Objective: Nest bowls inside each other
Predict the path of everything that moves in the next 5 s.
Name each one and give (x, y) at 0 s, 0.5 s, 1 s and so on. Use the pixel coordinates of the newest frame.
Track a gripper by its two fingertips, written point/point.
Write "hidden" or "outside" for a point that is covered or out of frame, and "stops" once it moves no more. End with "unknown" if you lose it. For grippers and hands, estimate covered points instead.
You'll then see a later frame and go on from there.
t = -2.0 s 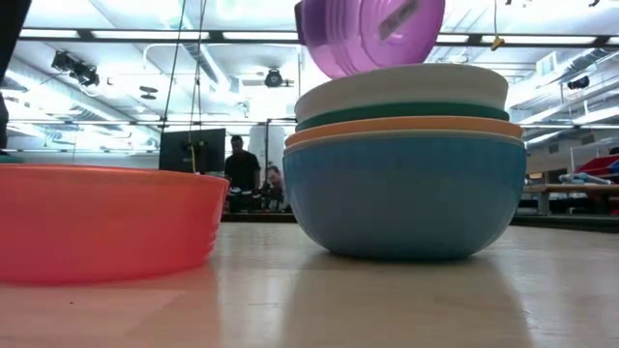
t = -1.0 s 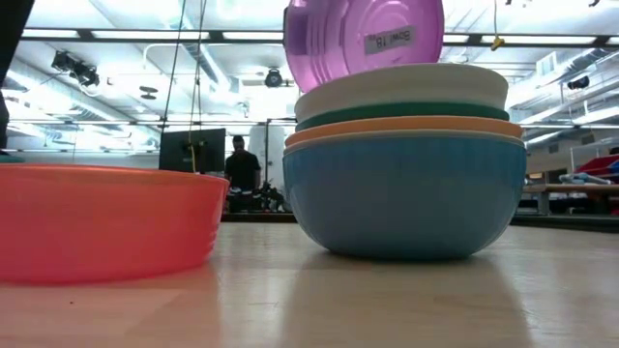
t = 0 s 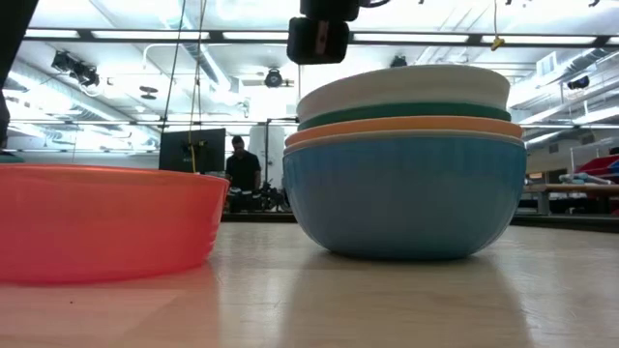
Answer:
translucent red bowl: (82, 223) (82, 223) (82, 223) (82, 223) (82, 223) (79, 159) (287, 10) (366, 30) hidden hidden hidden
robot's left gripper: outside (243, 33)/outside (176, 100)/(163, 77) (143, 163)/(125, 149) (142, 192)/(127, 178) (132, 193)/(131, 191) (271, 51)/(271, 51) (330, 65)/(330, 65) (339, 87)/(346, 73) outside outside
robot's right gripper: outside outside outside/(494, 8) outside/(493, 8) outside/(494, 9) outside/(494, 9) outside/(496, 9) outside/(498, 8) outside/(500, 8) outside outside

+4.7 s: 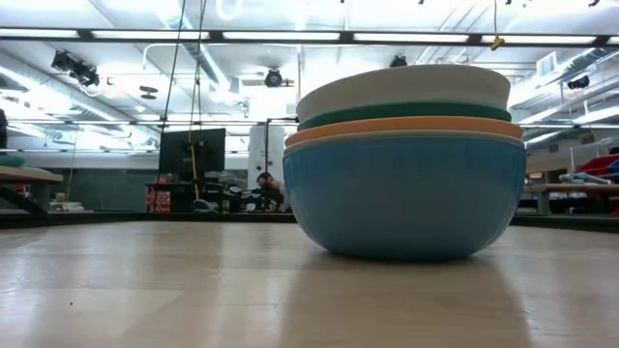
robot's left gripper: outside outside outside outside outside outside outside outside (137, 13)/outside (141, 37)/(128, 24) (155, 65)/(145, 55)
robot's right gripper: outside outside outside outside outside outside outside outside (492, 9)/(491, 23) outside outside/(497, 11)

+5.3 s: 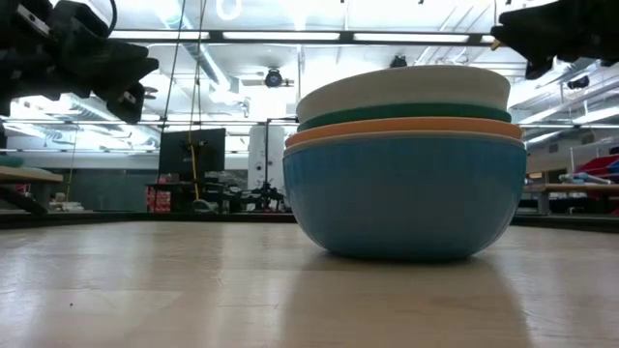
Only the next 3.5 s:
robot's left gripper: (155, 63)/(146, 54) (151, 103)/(142, 96) (155, 113)/(146, 107) (157, 105)/(148, 98) stops
robot's right gripper: (500, 17)/(493, 27) (501, 73)/(493, 81) (509, 114)/(501, 121) stops

